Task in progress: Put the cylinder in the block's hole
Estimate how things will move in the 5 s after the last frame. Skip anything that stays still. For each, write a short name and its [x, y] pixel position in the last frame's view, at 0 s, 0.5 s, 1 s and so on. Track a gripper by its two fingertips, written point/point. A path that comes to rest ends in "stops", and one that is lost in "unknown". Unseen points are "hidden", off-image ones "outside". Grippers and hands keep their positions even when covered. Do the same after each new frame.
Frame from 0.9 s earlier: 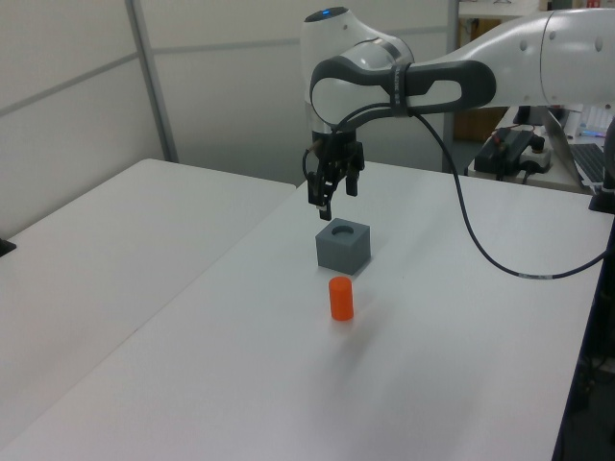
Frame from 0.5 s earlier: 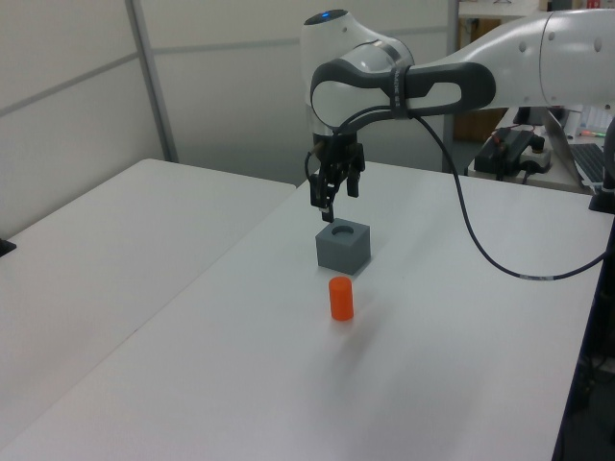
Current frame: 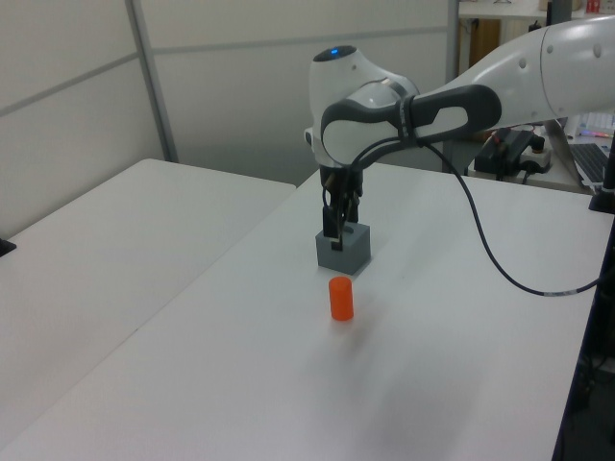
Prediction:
orange cylinder: [341, 299] [341, 299] [341, 299] [342, 301] [342, 303] [341, 297] [334, 241] [329, 205] [337, 202] [346, 212] [348, 216]
gripper: [352, 222]/[338, 247] [341, 262]/[330, 290] [336, 273]/[328, 303] [336, 284]/[331, 302] [335, 285]/[331, 301] [336, 280]/[331, 295] [333, 223]/[325, 236] [332, 182]/[321, 194] [338, 182]/[327, 193] [348, 195]/[338, 207] [351, 197]/[340, 209]

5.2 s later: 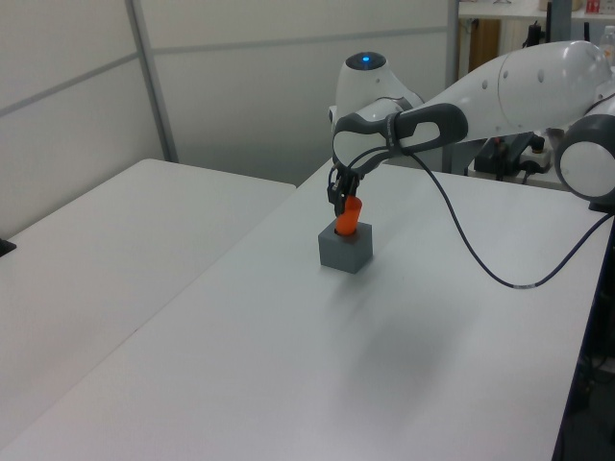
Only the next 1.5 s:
gripper: [350, 199]/[340, 211] [354, 205]/[341, 221] [357, 184]/[337, 207] [362, 185]/[344, 208]

